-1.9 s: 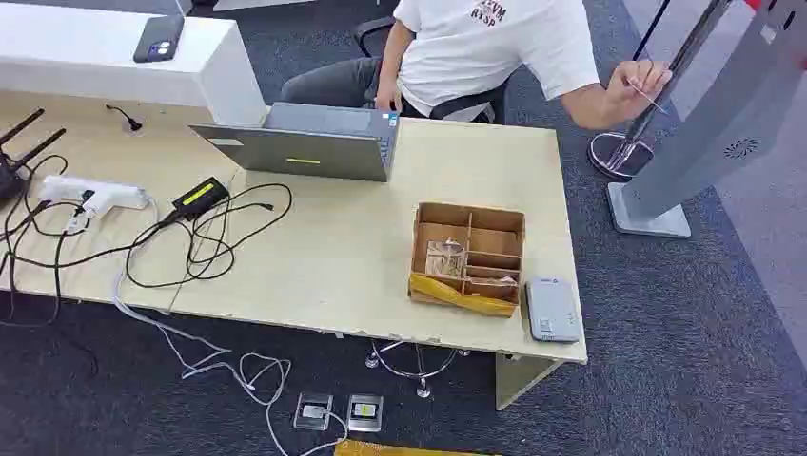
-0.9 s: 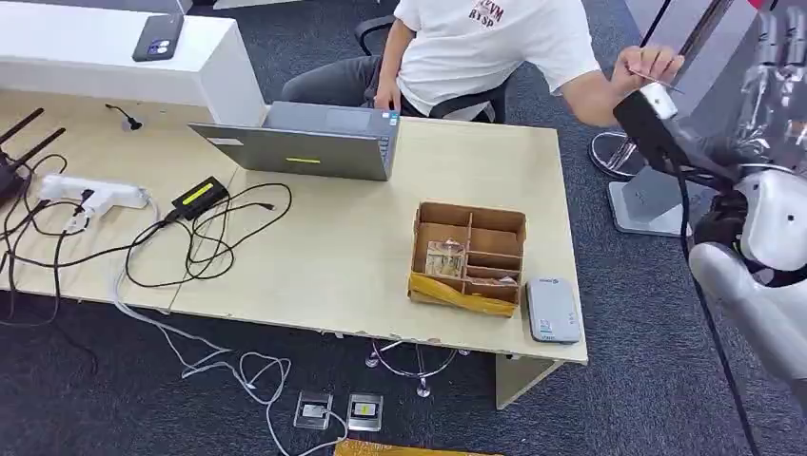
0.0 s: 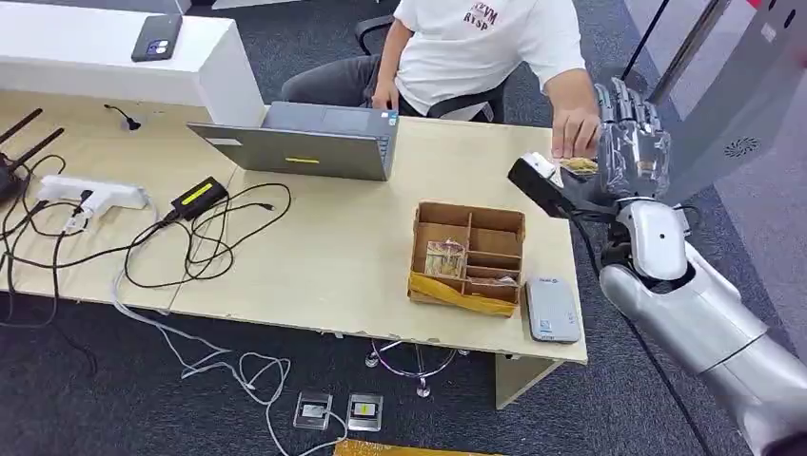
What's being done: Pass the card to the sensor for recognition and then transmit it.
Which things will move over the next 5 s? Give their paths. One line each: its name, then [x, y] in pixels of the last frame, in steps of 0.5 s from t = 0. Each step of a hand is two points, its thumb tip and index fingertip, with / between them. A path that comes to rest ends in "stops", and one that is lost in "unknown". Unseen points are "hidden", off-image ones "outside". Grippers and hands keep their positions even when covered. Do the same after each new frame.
yellow-green printed card: [580, 165] hidden hidden [576, 191] [597, 247] [595, 280] [573, 305] [551, 312] [550, 310] [563, 272] [577, 213]
grey card reader: [552, 310] [552, 310] [552, 310] [552, 310] [552, 310] [552, 310] [552, 310] [552, 310] [568, 309] [570, 307] [557, 305]
five-fingered robot hand: [562, 171]/[600, 86] [549, 149]/[567, 99] [542, 151]/[550, 139] [571, 189]/[579, 176] [600, 247]/[608, 234] [596, 279]/[603, 265] [570, 306]/[572, 291] [552, 320]/[555, 304] [548, 318]/[551, 303] [560, 278]/[562, 263] [577, 217]/[579, 201]
human hand on the right: [570, 149]/[557, 155] [552, 136]/[540, 150] [538, 131]/[526, 127] [504, 136]/[489, 135] [483, 156]/[466, 158] [480, 161]/[462, 165] [479, 164]/[462, 168] [479, 166]/[462, 170] [553, 192]/[558, 202] [593, 224]/[611, 240] [576, 248]/[592, 268]

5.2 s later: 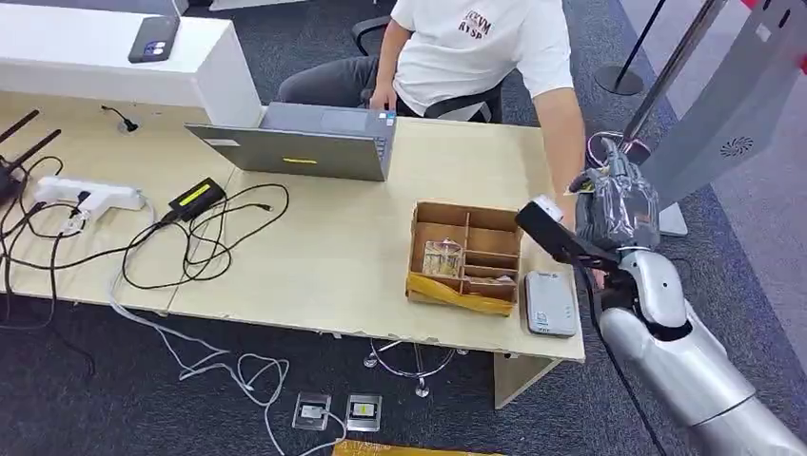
yellow-green printed card: [583, 189] hidden hidden hidden hidden [448, 170] stops
five-fingered robot hand: [584, 193]/[586, 176] [551, 161]/[553, 142] [517, 129]/[519, 108] [507, 171]/[513, 132] [502, 233]/[514, 171] [498, 294]/[516, 210] [487, 310]/[504, 234] [492, 306]/[507, 231] [493, 292]/[508, 219] [488, 299]/[499, 227] [490, 289]/[498, 236]
human hand on the right: [569, 258]/[584, 280] [545, 190]/[549, 209] [522, 121]/[515, 138] [504, 118]/[495, 133] [488, 133]/[479, 145] [472, 147]/[463, 158] stops

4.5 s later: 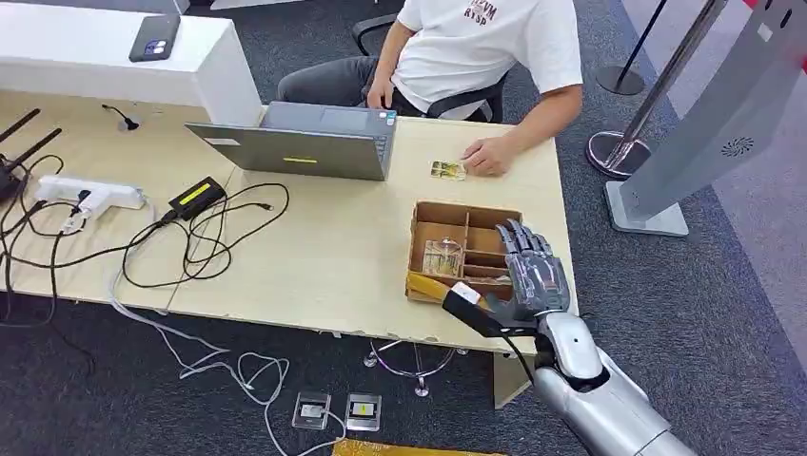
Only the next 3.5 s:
brownish printed card: [492, 283] [489, 278] [486, 273] [486, 266] [500, 243] [521, 179] [513, 152] [508, 136]
five-fingered robot hand: [488, 299]/[499, 227] [490, 289]/[498, 236] [492, 280]/[497, 246] [496, 269]/[498, 250] [512, 240]/[514, 221] [533, 175]/[536, 155] [518, 147]/[522, 118] [509, 130]/[513, 96]
human hand on the right: [470, 149]/[462, 160] [471, 149]/[462, 160] [471, 150]/[463, 161] [471, 150]/[465, 162] [481, 152]/[485, 164] [526, 149]/[540, 154] [518, 128]/[529, 136] [513, 116]/[522, 126]

